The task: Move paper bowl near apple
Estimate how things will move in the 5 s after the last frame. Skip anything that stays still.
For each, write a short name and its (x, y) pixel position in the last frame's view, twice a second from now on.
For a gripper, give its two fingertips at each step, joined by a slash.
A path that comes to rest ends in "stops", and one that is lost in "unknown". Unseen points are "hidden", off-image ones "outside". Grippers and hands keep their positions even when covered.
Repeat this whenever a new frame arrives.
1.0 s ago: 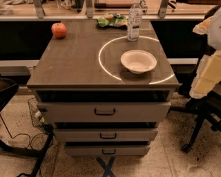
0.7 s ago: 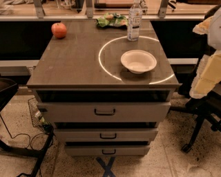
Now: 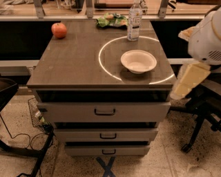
white paper bowl: (138, 62) (138, 62) (138, 62) (138, 62) (138, 62) (138, 61) (138, 58) (139, 55) (140, 53) (139, 51) (137, 39)
robot gripper with yellow fingers: (179, 35)/(174, 97) (168, 30)/(159, 90) (156, 25)/(145, 84) (155, 29)/(142, 85) (153, 35)/(141, 85) (146, 40)/(139, 78) (143, 48)/(139, 69) (143, 54)/(140, 62) (141, 56)/(140, 62) (140, 54)/(139, 60) (138, 44)/(138, 49)

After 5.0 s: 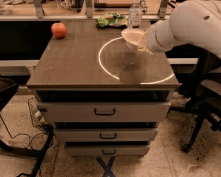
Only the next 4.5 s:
white paper bowl: (137, 39) (125, 25) (103, 15) (85, 22) (67, 29) (69, 32) (70, 36) (75, 38) (76, 35) (76, 35)
robot gripper with yellow fingers: (138, 44)/(138, 49) (127, 29)/(127, 35) (107, 19)/(108, 26) (90, 25)/(92, 32) (73, 31)/(76, 38) (75, 34)/(78, 41) (77, 37)/(79, 44) (80, 42)/(83, 48) stops

